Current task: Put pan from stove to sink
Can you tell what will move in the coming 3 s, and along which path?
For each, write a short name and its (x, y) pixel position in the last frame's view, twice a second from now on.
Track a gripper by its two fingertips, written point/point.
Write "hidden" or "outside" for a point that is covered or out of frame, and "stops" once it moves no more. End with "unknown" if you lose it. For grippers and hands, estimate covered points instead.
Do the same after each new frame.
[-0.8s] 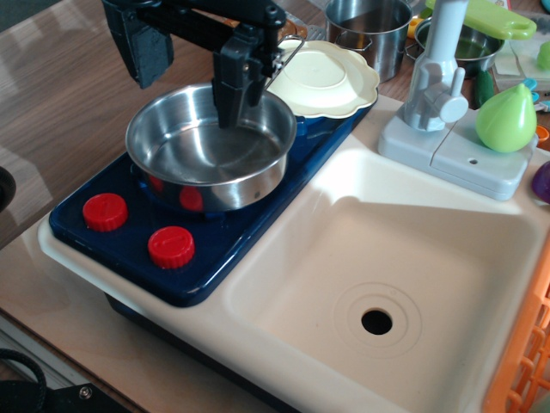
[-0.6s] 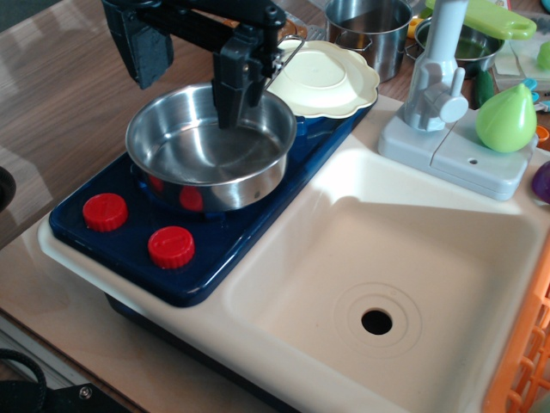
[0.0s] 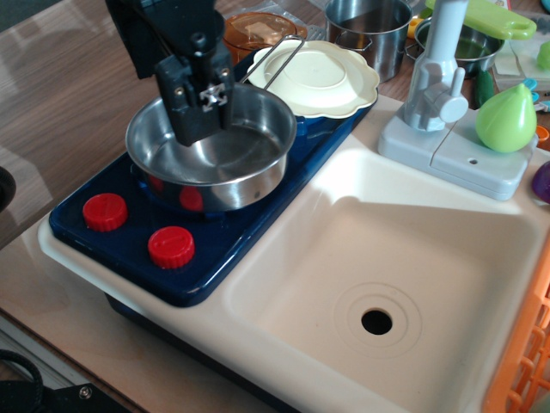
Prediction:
steel pan with wire handle: (211, 145) (211, 145) (211, 145) (209, 142) (200, 139) (232, 185) (307, 224)
black robot gripper: (155, 83)/(188, 145) (178, 121)/(205, 186) (188, 150)/(207, 215) (182, 167)/(194, 219) (205, 194)/(211, 217) (252, 244)/(259, 266) (331, 291)/(337, 313)

